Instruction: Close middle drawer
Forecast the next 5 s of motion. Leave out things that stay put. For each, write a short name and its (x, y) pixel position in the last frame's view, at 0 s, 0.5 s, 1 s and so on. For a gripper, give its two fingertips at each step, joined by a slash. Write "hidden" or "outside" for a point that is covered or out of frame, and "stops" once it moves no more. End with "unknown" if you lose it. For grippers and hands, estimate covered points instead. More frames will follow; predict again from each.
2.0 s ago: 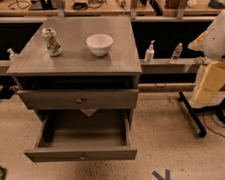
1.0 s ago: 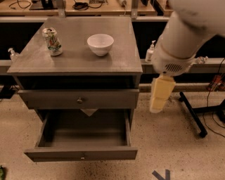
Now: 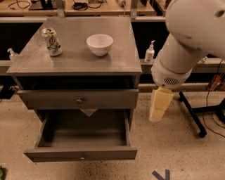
robot gripper with yellow fingers: (152, 70)/(154, 120) (129, 98)/(131, 144) (121, 107)/(123, 150) (111, 115)/(115, 157) (99, 126)/(104, 167) (99, 126)/(104, 166) (98, 126)/(103, 165) (101, 130)/(104, 165) (103, 134)/(106, 165) (104, 136)/(106, 164) (104, 135)/(105, 161)

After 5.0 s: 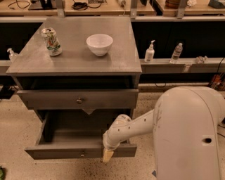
gray drawer with round knob: (84, 135) (84, 133) (84, 132) (85, 130) (85, 129) stops
robot gripper with yellow fingers: (104, 135)/(105, 161) (103, 132)/(105, 157) (103, 127)/(105, 151) (103, 120)/(105, 144) (103, 118)/(105, 141) (103, 118)/(105, 141) (103, 118)/(105, 141) (104, 118)/(105, 141) (104, 118)/(105, 140) (104, 118)/(105, 140) (102, 119)/(105, 150)

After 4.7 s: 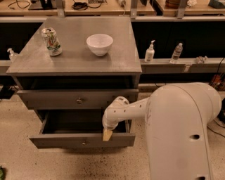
gray drawer with round knob: (85, 128) (85, 128) (85, 128) (85, 128) (85, 128) (85, 128) (85, 126) (85, 124) (85, 123) (86, 122) (86, 120)
robot gripper with yellow fingers: (104, 118)/(105, 140) (101, 120)/(104, 154) (98, 130)/(101, 164) (97, 142)/(98, 167) (99, 154)/(99, 158) (101, 156)/(101, 159) (101, 151)/(101, 154) (101, 146)/(101, 148) (100, 142)/(100, 145) (99, 138)/(99, 140) (100, 134)/(100, 137)

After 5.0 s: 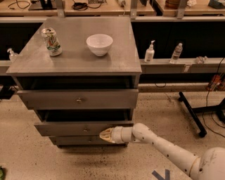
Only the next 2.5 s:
robot gripper with yellow fingers: (100, 134)/(100, 137) (100, 131)/(100, 134) (101, 129)/(101, 131) (102, 127)/(102, 130) (101, 130)/(101, 132) (100, 132)/(100, 135)

